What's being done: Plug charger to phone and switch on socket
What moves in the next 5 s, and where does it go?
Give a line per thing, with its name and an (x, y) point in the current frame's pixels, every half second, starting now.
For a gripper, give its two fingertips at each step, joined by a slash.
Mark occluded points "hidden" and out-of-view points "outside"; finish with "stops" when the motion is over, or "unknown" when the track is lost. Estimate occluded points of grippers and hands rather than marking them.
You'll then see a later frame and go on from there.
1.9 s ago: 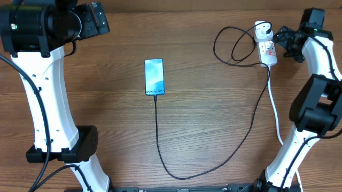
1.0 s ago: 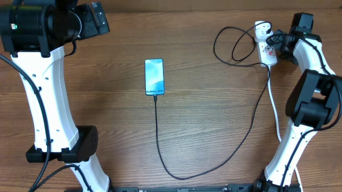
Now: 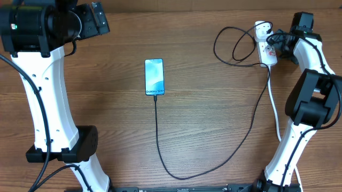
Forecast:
robot's right gripper: (274, 43)/(293, 55) (277, 45)/(296, 58) (275, 42)/(295, 54) (272, 41)/(292, 52) (272, 42)/(291, 53) (270, 43)/(290, 54) (263, 46)/(283, 57) (308, 19)/(337, 35) (318, 55)/outside (326, 72)/outside (298, 61)/(338, 68)

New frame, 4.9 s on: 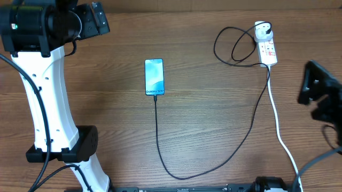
robot's left gripper: (68, 32)/(102, 21) (68, 32)/(102, 21) (68, 32)/(102, 21) (68, 32)/(102, 21) (68, 32)/(102, 21) (68, 32)/(102, 21) (55, 21)/(94, 12) (86, 66)/(120, 70) (99, 102)/(129, 110) (98, 109)/(127, 115) (97, 109)/(126, 115)
robot's right gripper: (307, 64)/outside (261, 91)/(292, 91) (251, 102)/(278, 103) (242, 107)/(268, 106) stops

